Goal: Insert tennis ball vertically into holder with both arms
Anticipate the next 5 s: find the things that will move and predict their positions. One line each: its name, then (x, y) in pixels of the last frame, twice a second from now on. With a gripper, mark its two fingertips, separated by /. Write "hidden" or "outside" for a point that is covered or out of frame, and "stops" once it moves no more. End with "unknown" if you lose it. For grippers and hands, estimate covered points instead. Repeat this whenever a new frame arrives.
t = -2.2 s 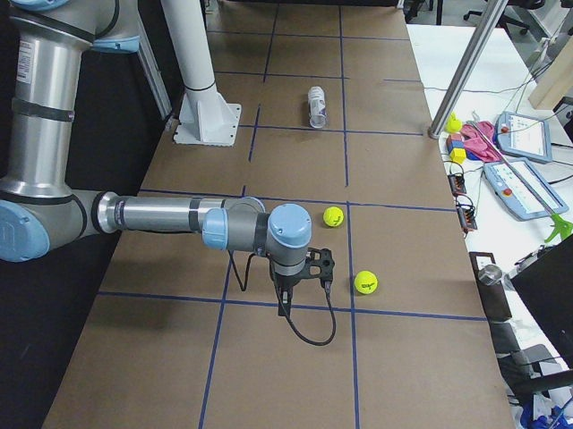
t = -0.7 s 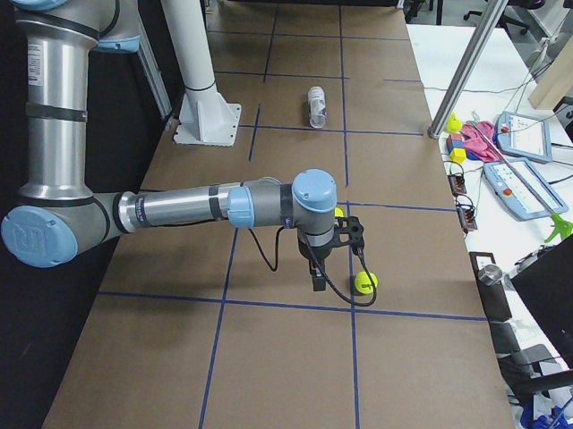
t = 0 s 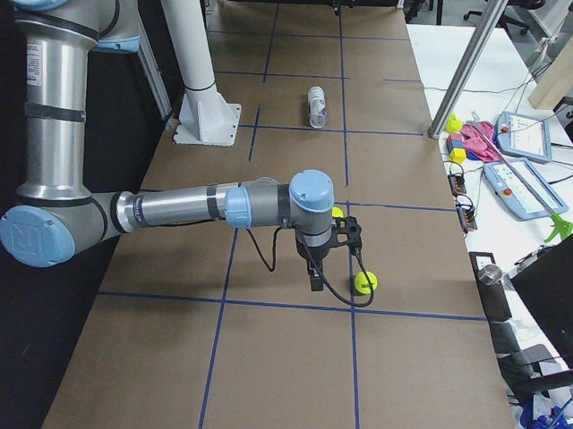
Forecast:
robot's left gripper: (350, 8)/(337, 15) (349, 35)/(331, 40) (337, 63)/(317, 66) (338, 83)/(318, 86) (327, 100)/(307, 102) (329, 104)/(309, 106) (328, 107)/(309, 110) (328, 111)/(309, 114) (328, 113)/(309, 115) stops

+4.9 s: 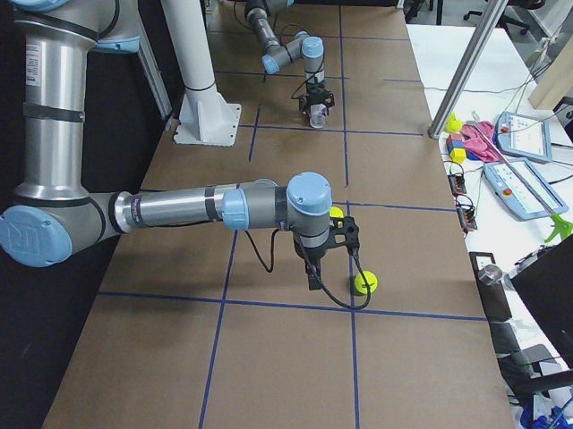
clear tennis ball can: (317, 107) (317, 107) (317, 108) (318, 106) (317, 98) (315, 89) (313, 79) (313, 79) (313, 85) (314, 96) (309, 99)
robot's left gripper: (327, 116)/(308, 119) (328, 119)/(309, 122) (327, 120)/(310, 123) (326, 117)/(312, 120) (328, 103)/(312, 107) (327, 91)/(311, 94) (326, 74)/(309, 76) (323, 68)/(306, 70) (325, 74)/(309, 76) (324, 85)/(308, 87) (314, 93)/(298, 94)

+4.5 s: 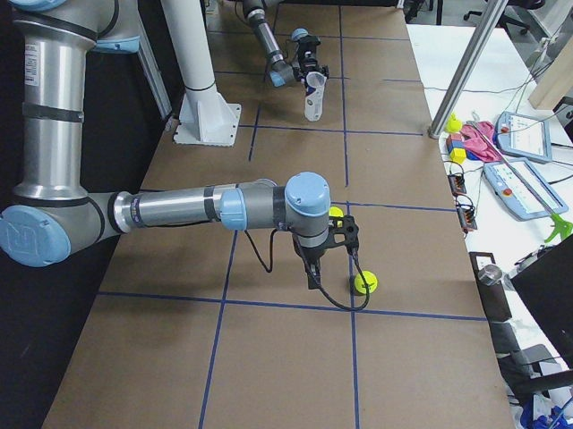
clear tennis ball can: (314, 97) (309, 100) (304, 103) stops
robot's left gripper: (323, 86)/(307, 88) (314, 93)/(298, 94) stops
robot's right gripper: (311, 252)/(314, 283) (312, 247)/(317, 278) (325, 220)/(331, 249) (344, 188)/(353, 213) (344, 184)/(353, 207) (340, 183)/(349, 203) (339, 188)/(347, 208) (335, 194)/(344, 213) (334, 203)/(343, 221) (332, 204)/(341, 223) (329, 207)/(338, 225)

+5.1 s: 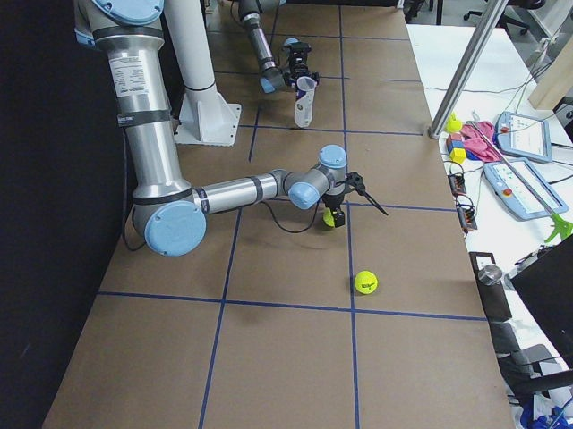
yellow tennis ball: (333, 216) (333, 204) (332, 167) (329, 117) (320, 83) (310, 67) (310, 69) (310, 70) (309, 74) (308, 78) (306, 82)
robot's right gripper: (329, 207)/(338, 226) (330, 205)/(337, 218) (327, 169)/(333, 182) (330, 113)/(332, 126) (320, 74)/(319, 87) (310, 64)/(308, 76) (311, 67)/(309, 78) (311, 69)/(309, 80) (309, 68)/(307, 83) (308, 66)/(306, 82) (320, 77)/(321, 93)

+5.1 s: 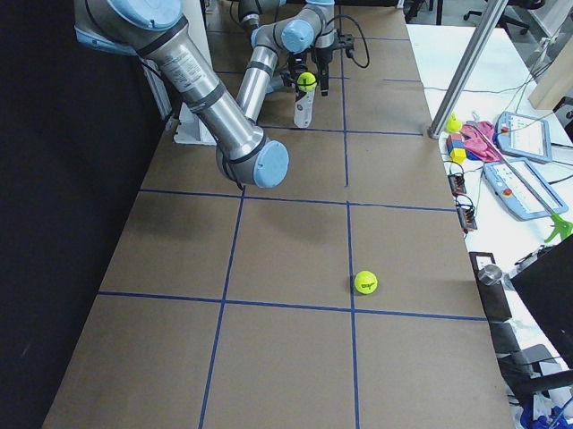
clear tennis ball can: (304, 102) (307, 100) (309, 99) (311, 97) stops
yellow tennis ball: (306, 82) (309, 80) (312, 78) (315, 76) stops
robot's left gripper: (314, 91)/(298, 92) (315, 91)/(299, 91) (316, 90)/(300, 90) (324, 84)/(309, 85) stops
robot's right gripper: (323, 80)/(325, 96) (354, 113)/(362, 131) (372, 153)/(385, 174) (396, 196)/(412, 218) (385, 229)/(402, 253) (368, 255)/(385, 279) (359, 262)/(377, 285) (355, 268)/(372, 290) (353, 272)/(370, 294) stops

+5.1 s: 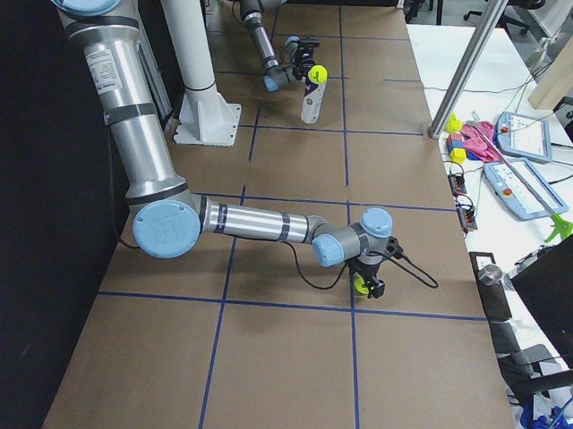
yellow tennis ball: (365, 282) (365, 282) (367, 281) (368, 279) (369, 264) (371, 217) (366, 167) (345, 109) (335, 91) (325, 76) (317, 65)
robot's right gripper: (353, 275)/(370, 296) (353, 275)/(370, 296) (353, 275)/(370, 295) (355, 278)/(368, 294) (362, 269)/(374, 283) (371, 228)/(382, 243) (357, 162)/(364, 177) (338, 105)/(341, 119) (321, 75)/(322, 89) (312, 66)/(312, 79) (313, 61)/(313, 73)

